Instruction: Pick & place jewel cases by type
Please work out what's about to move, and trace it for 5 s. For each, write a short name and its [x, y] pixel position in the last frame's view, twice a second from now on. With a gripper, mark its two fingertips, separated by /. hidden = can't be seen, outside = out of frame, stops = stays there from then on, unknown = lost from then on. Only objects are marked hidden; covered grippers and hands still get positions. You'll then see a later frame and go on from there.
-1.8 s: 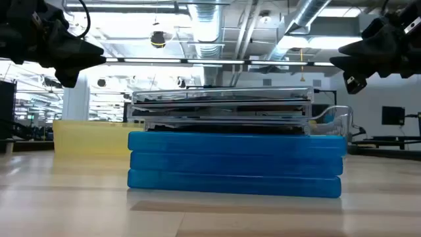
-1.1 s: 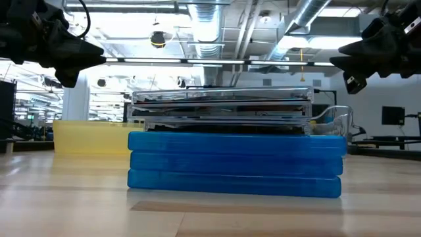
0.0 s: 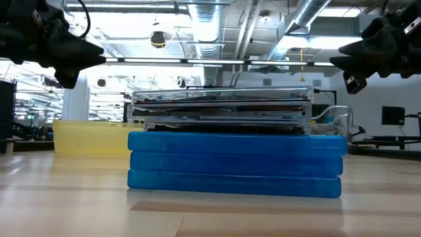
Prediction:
clear jewel case with dark insert: [222, 96] [222, 96] [222, 96] [222, 96] [222, 96] [222, 96] [222, 96] [222, 96] [222, 96] [236, 95] [252, 95]
robot's left gripper: [105, 60]/[102, 53] [105, 59]/[105, 49] [110, 33]/[108, 22] [139, 1]/outside [163, 19]/[166, 9] [154, 62]/[160, 52] [168, 94]/[176, 83] [153, 94]/[161, 82] [141, 104]/[148, 93] [151, 116]/[160, 102] [156, 129]/[172, 99]
robot's right gripper: [338, 53]/[330, 62] [338, 53]/[330, 62] [338, 53]/[330, 62] [336, 32]/[330, 45] [334, 8]/[327, 21] [304, 27]/[300, 40] [316, 72]/[313, 80] [349, 98]/[349, 98] [310, 116]/[310, 116] [308, 117]/[308, 117] [312, 120]/[312, 120]

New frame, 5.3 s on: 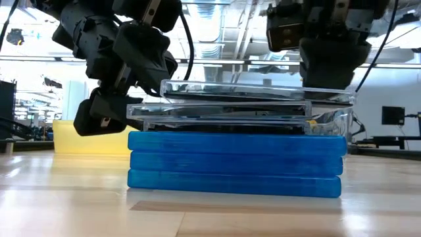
clear jewel case with dark insert: [255, 95] [248, 97] [251, 100] [254, 102] stops
clear jewel case: [219, 111] [218, 111] [221, 112] [225, 113] stops
clear jewel case with black tray: [227, 127] [227, 127] [230, 127] [234, 128] stops
robot's left gripper: [154, 130]/[170, 99] [141, 140]/[156, 112] [142, 140]/[155, 112] [140, 138]/[153, 109] [127, 138]/[139, 108] [110, 108]/[115, 89] [101, 83]/[104, 66] stops
robot's right gripper: [301, 120]/[301, 120] [276, 115]/[276, 115] [272, 115]/[272, 115] [284, 122]/[284, 122] [306, 88]/[306, 88] [356, 64]/[362, 74] [333, 105]/[361, 137] [314, 102]/[333, 134] [300, 98]/[313, 126] [305, 101]/[314, 123] [314, 107]/[321, 127]

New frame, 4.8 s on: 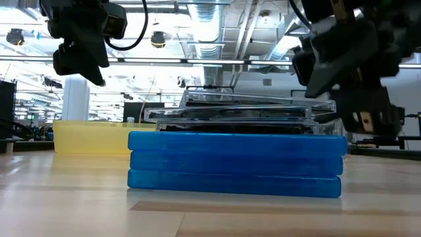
clear jewel case with dark insert: [255, 104] [258, 103] [259, 104] [255, 103] [255, 103] [255, 103] [255, 103] [253, 103] [251, 102] [244, 97] [247, 93]
clear jewel case: [228, 114] [228, 114] [228, 114] [228, 114] [228, 114] [228, 114] [228, 114] [228, 114] [224, 113] [218, 114] [217, 114]
robot's left gripper: [101, 83]/[105, 66] [100, 82]/[104, 66] [100, 82]/[105, 66] [100, 82]/[105, 66] [96, 80]/[101, 61] [102, 75]/[110, 56] [105, 73]/[114, 53] stops
robot's right gripper: [311, 105]/[319, 125] [319, 111]/[326, 130] [320, 96]/[324, 114] [321, 107]/[322, 112] [357, 55]/[357, 61] [383, 96]/[383, 96] [344, 100]/[345, 106] [312, 80]/[316, 130] [311, 89]/[316, 140] [302, 108]/[304, 124] [305, 94]/[306, 102]

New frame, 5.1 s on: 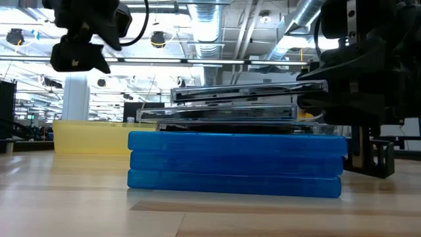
clear jewel case with dark insert: [249, 92] [232, 22] [227, 7] hidden hidden hidden [250, 5] [248, 1] hidden hidden hidden
robot's left gripper: [110, 70]/[119, 49] [129, 58]/[138, 37] [129, 59]/[137, 38] [130, 60]/[139, 39] [131, 60]/[140, 40] [131, 60]/[140, 40] [133, 61]/[142, 42] [133, 61]/[142, 42] [134, 62]/[143, 43] [138, 63]/[148, 47] [137, 65]/[145, 48]
robot's right gripper: [306, 91]/[306, 97] [274, 19]/[274, 25] [248, 10]/[247, 14] outside outside outside [281, 13]/[281, 11] [270, 14]/[271, 13] outside outside outside

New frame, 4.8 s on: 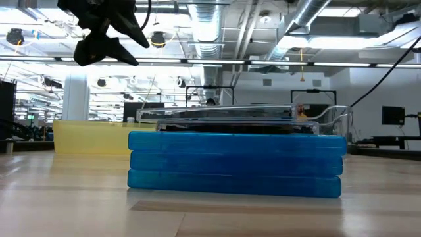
clear jewel case with dark insert: hidden [251, 22] [249, 57] [275, 81] [300, 105] [304, 117] [302, 126] [300, 135] hidden hidden hidden
robot's left gripper: [138, 63]/[147, 47] [138, 68]/[146, 53] [136, 71]/[144, 56] stops
robot's right gripper: outside [283, 16]/[284, 18] [279, 47]/[280, 47] [315, 60]/[315, 60] [333, 88]/[333, 88] [330, 108]/[330, 107] [324, 111]/[325, 110] [317, 116]/[318, 116] [310, 117]/[312, 117] [290, 99]/[293, 101] [271, 36]/[276, 45]

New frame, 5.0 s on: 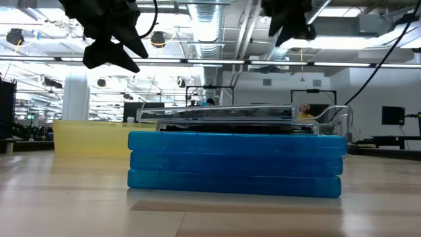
robot's left gripper: [139, 70]/[146, 57] [143, 71]/[150, 57] [152, 88]/[164, 67] [143, 116]/[161, 94] [130, 116]/[149, 88] [90, 59]/[97, 26] [85, 81]/[91, 51] [96, 110]/[109, 73] [140, 123]/[156, 83] [139, 138]/[158, 97] [139, 141]/[159, 101]
robot's right gripper: [271, 36]/[276, 45] [302, 18]/[310, 30] [360, 49]/[365, 67] [354, 105]/[355, 113] [339, 112]/[339, 112] [349, 129]/[349, 129] [304, 100]/[304, 100] [301, 106]/[301, 106] [301, 107]/[301, 107] [312, 123]/[312, 123] [309, 127]/[309, 127]

